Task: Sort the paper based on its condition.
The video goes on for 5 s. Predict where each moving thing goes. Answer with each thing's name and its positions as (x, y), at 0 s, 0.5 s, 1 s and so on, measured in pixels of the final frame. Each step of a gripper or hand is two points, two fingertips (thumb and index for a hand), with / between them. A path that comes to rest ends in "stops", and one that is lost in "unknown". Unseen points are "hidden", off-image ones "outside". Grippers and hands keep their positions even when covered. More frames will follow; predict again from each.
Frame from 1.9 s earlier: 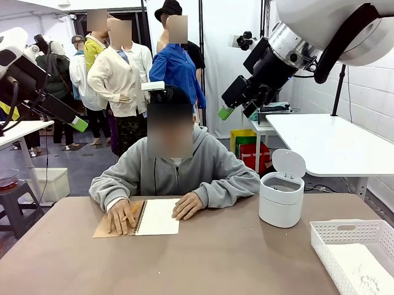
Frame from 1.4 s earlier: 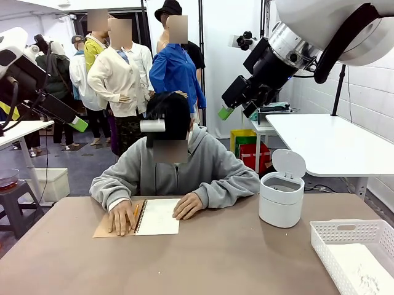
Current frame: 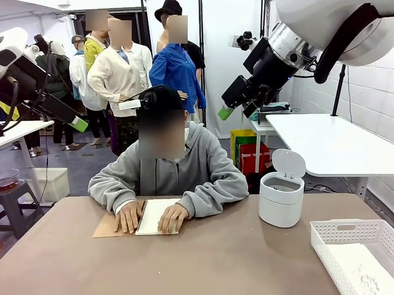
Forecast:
flat white sketch sheet: (159, 216) (159, 216) (159, 216) (160, 215) (161, 211) (162, 206) (164, 204) (160, 200) (154, 195) (155, 188) (184, 176)
hand on the left: (141, 215)/(136, 228) (141, 215)/(136, 228) (142, 215)/(137, 227) (142, 215)/(137, 227) (141, 215)/(137, 227) (141, 216)/(137, 227) (141, 216)/(137, 228) (140, 209)/(140, 220) (138, 199)/(143, 207) (138, 190)/(147, 197) (143, 193)/(148, 201)
hand on the right: (162, 219)/(159, 230) (151, 223)/(150, 234) (145, 224)/(144, 234) (148, 223)/(144, 230) (152, 215)/(150, 222) (169, 205)/(165, 212) (179, 199)/(174, 206) (177, 193)/(173, 201) (175, 187)/(170, 198) (177, 181)/(172, 194) (195, 174)/(189, 183)

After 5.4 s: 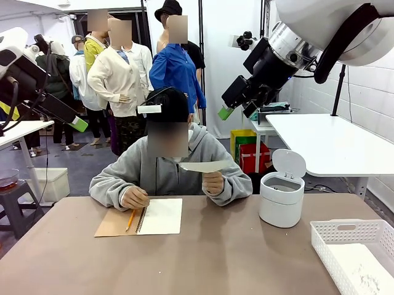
flat white sketch sheet: (206, 166) (212, 169) (212, 171) (213, 171) (213, 171) (215, 174) (214, 172) (214, 171) (214, 171) (214, 170) (224, 168)
hand on the left: (147, 195)/(148, 204) (149, 195)/(149, 204) (151, 196)/(152, 203) (151, 196)/(153, 203) (151, 196)/(153, 203) (151, 196)/(153, 203) (151, 196)/(153, 203) (151, 196)/(153, 203) (151, 196)/(153, 203) (151, 196)/(153, 203) (143, 207)/(140, 212)
hand on the right: (209, 168)/(203, 175) (213, 170)/(206, 176) (213, 171)/(206, 177) (213, 171)/(206, 177) (213, 171)/(206, 177) (213, 171)/(206, 177) (213, 170)/(206, 177) (213, 170)/(206, 177) (215, 167)/(206, 177) (216, 165)/(206, 178) (204, 175)/(196, 185)
robot's right gripper: (245, 116)/(221, 117) (245, 116)/(221, 117) (245, 118)/(221, 118) (242, 161)/(218, 156) (245, 179)/(220, 166) (245, 194)/(220, 176) (226, 189)/(207, 167) (222, 186)/(204, 163) (216, 183)/(205, 169) (211, 176)/(210, 175) (209, 171)/(208, 171)

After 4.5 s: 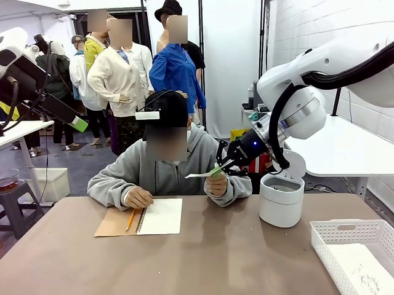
flat white sketch sheet: (214, 170) (224, 168) (234, 165) (274, 151) (315, 153) (341, 171) (353, 181) (355, 187) (375, 205) (374, 222) (366, 238)
orange pencil: (132, 218) (131, 218) (131, 218) (134, 208) (146, 198) (154, 201) (157, 203) (155, 202) (148, 204) (150, 201) (156, 198)
hand on the left: (151, 196)/(153, 203) (143, 207)/(140, 212) (135, 218)/(126, 221) (141, 204)/(135, 216) (153, 191)/(151, 203) (157, 199)/(158, 206) (160, 202)/(162, 206) (158, 201)/(160, 208) (153, 201)/(153, 209) (154, 198)/(155, 206) (158, 195)/(161, 202)
hand on the right: (216, 165)/(206, 178) (204, 175)/(196, 185) (192, 185)/(186, 193) (180, 202)/(177, 212) stops
robot's right gripper: (211, 176)/(210, 175) (209, 171)/(208, 171) (222, 166)/(221, 166) (268, 143)/(267, 143) (309, 149)/(309, 149) (337, 177)/(337, 177) (348, 182)/(348, 182) (346, 183)/(346, 183) (374, 208)/(374, 208) (378, 221)/(378, 221) (365, 237)/(365, 237)

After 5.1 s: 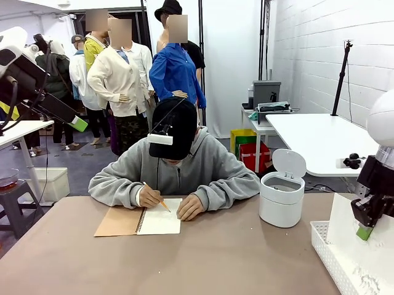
flat white sketch sheet: (364, 242) (367, 237) (361, 246) (358, 253) (357, 255) (363, 261) (370, 270) (363, 272) stops
orange pencil: (157, 197) (148, 201) (153, 198) (157, 196) (154, 196) (148, 198) (144, 200) (146, 200) (141, 204) (134, 207) (130, 212)
hand on the left: (159, 195)/(163, 201) (152, 197)/(153, 206) (156, 195)/(159, 203) (159, 193)/(163, 199) (157, 193)/(160, 200) (152, 195)/(153, 204) (148, 198)/(149, 207) (150, 197)/(151, 206) (145, 200)/(144, 210) (138, 204)/(138, 213) (135, 213)/(135, 222)
hand on the right: (181, 203)/(177, 214) (181, 203)/(177, 214) (181, 203)/(177, 214) (181, 203)/(177, 214) (181, 203)/(177, 214) (181, 203)/(177, 214) (181, 203)/(177, 214) (181, 203)/(177, 214) (181, 203)/(177, 214) (181, 203)/(177, 214) (169, 216)/(172, 230)
robot's right gripper: (364, 238)/(364, 238) (367, 235)/(366, 235) (356, 243)/(355, 243) (351, 253)/(350, 253) (351, 254)/(351, 254) (363, 257)/(352, 256) (393, 251)/(364, 247) outside/(377, 221) outside/(383, 208) outside/(379, 204) (371, 161)/(349, 169)

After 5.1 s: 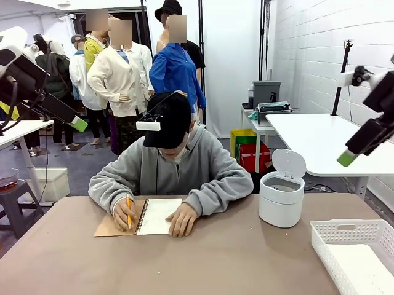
white scribbled paper: (161, 216) (161, 215) (161, 214) (161, 214) (158, 207) (164, 185) (160, 192) (145, 192) (147, 193) (152, 192) (156, 192)
orange pencil: (129, 213) (130, 214) (130, 215) (130, 215) (132, 216) (135, 213) (138, 198) (128, 201) (130, 200) (141, 195) (152, 189)
hand on the left: (135, 215)/(135, 224) (136, 214)/(136, 223) (136, 213)/(136, 222) (136, 213)/(136, 222) (139, 215)/(138, 224) (140, 208)/(142, 219) (141, 184)/(148, 199) (130, 192)/(137, 201) (132, 190)/(138, 200) (140, 185)/(146, 193) (148, 179)/(154, 186)
hand on the right: (166, 219)/(171, 234) (163, 222)/(166, 232) (163, 222)/(162, 230) (164, 221)/(162, 229) (167, 202)/(163, 207) (177, 184)/(172, 184) (177, 189)/(173, 193) (169, 188)/(165, 201) (166, 187)/(160, 198) (160, 183)/(153, 190) (154, 180)/(147, 182)
robot's right gripper: (365, 156)/(343, 164) (310, 133)/(292, 145) (256, 134)/(231, 140) (242, 125)/(214, 127) (238, 123)/(211, 125) stops

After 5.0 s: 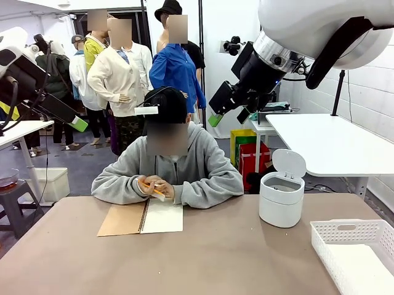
white scribbled paper: (156, 192) (175, 193) (193, 193) (212, 194) (223, 208) (234, 221) stops
orange pencil: (152, 189) (150, 192) (147, 194) (145, 196) (138, 194) (132, 192) (131, 192) (132, 192) (138, 192) (145, 195) (148, 198)
spiral notebook with brown cover: (143, 216) (143, 216) (143, 216) (143, 216) (143, 216) (143, 216) (143, 216) (142, 216) (136, 216) (132, 216) (132, 216)
hand on the left: (148, 179)/(154, 186) (147, 183)/(153, 189) (147, 186)/(151, 192) (146, 189)/(150, 195) (141, 187)/(144, 193) (135, 185)/(138, 191) (134, 184)/(137, 190) (135, 184)/(137, 191) (142, 186)/(144, 194) (150, 192)/(151, 201) (153, 197)/(154, 205)
hand on the right: (154, 180)/(147, 182) (171, 181)/(165, 185) (187, 182)/(184, 188) (204, 183)/(203, 191) (204, 194)/(203, 203) (205, 205)/(203, 214) (192, 199)/(189, 204) (180, 194)/(177, 198) (175, 197)/(170, 207) (173, 199)/(167, 211) (173, 199)/(168, 211)
robot's right gripper: (238, 123)/(212, 124) (238, 123)/(212, 124) (238, 123)/(212, 124) (238, 123)/(212, 124) (238, 123)/(212, 124) (238, 123)/(212, 124) (239, 135)/(213, 137) (235, 156)/(213, 165) (228, 179)/(208, 190) (224, 175)/(203, 183) (225, 179)/(204, 188)

